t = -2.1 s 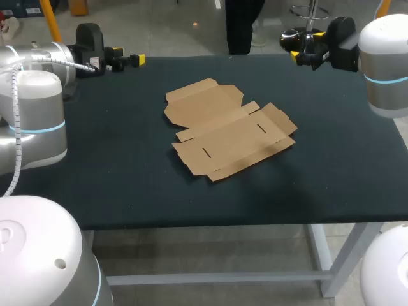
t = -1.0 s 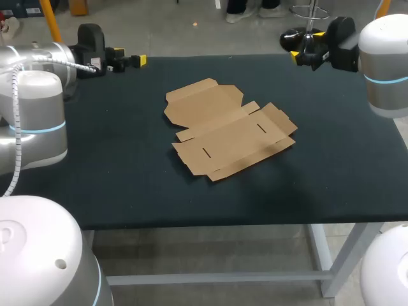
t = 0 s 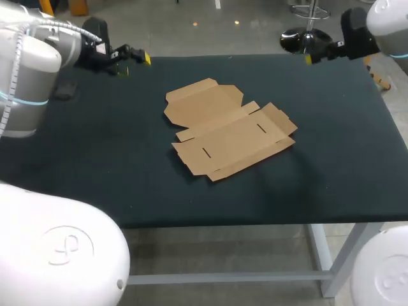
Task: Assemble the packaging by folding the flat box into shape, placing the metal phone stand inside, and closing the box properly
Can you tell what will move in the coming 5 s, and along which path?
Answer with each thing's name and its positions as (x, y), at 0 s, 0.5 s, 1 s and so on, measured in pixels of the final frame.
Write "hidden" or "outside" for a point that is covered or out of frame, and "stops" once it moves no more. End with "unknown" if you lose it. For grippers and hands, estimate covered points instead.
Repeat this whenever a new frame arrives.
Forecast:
flat brown cardboard box: (228, 130) (228, 130) (228, 130) (228, 130) (228, 130) (228, 130) (228, 130) (227, 130) (223, 131) (218, 132) (213, 135)
robot's left gripper: (134, 65) (132, 72) (133, 71) (134, 87) (137, 99) (142, 100) stops
robot's right gripper: (322, 57) (330, 65) (329, 64) (323, 80) (313, 98) (307, 107) (298, 113) (288, 118) (281, 120) (277, 123) (273, 132)

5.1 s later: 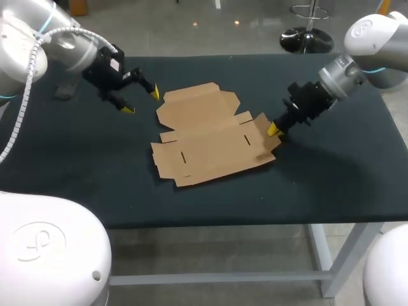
flat brown cardboard box: (212, 136) (213, 137) (213, 138) (213, 138) (211, 139) (210, 143) (206, 143) (202, 141) (200, 143) (201, 147) (200, 148)
robot's right gripper: (274, 134) (279, 139) (280, 128) (272, 127) (266, 128) (269, 132) (264, 135) (264, 138) (262, 140) (262, 144) (261, 145)

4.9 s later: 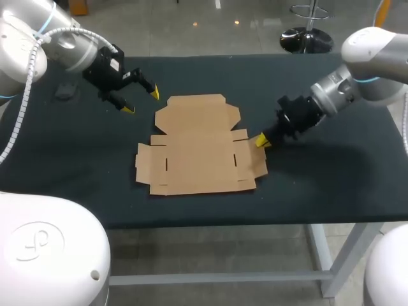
robot's left gripper: (142, 101) (142, 101) (142, 101) (142, 101) (142, 101) (142, 101) (141, 105) (138, 122) (137, 122) (138, 132) (138, 135)
robot's right gripper: (262, 145) (261, 147) (278, 133) (294, 110) (297, 93) (291, 97) (290, 98) (286, 103) (285, 104) (280, 123) (273, 131)

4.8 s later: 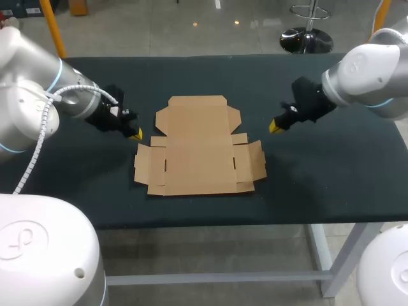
robot's left gripper: (137, 134) (139, 135) (139, 135) (140, 136) (143, 138) (144, 139) stops
robot's right gripper: (276, 129) (268, 134) (265, 136) (262, 136) (258, 135) (255, 137) (253, 138) (252, 138) (251, 138) (252, 140) (249, 138)

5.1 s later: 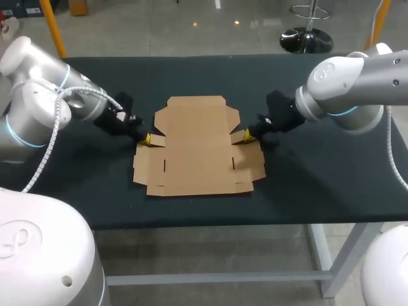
robot's left gripper: (146, 140) (150, 138) (152, 138) (157, 136) (161, 136) (164, 137) (167, 137) (171, 139) (172, 139) (165, 131) (156, 126)
robot's right gripper: (248, 137) (246, 137) (245, 136) (241, 134) (238, 133) (234, 134) (231, 135) (228, 139) (227, 138) (239, 134) (251, 129)

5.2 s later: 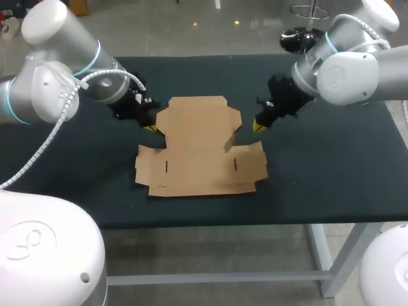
robot's left gripper: (152, 125) (146, 137) (134, 159) (129, 179) (135, 191) (138, 194) (139, 194) (142, 193) (141, 195) (146, 195) (148, 195)
robot's right gripper: (259, 128) (274, 133) (287, 154) (289, 172) (284, 184) (280, 188) (279, 188) (273, 190) (270, 191) (266, 192) (265, 191)

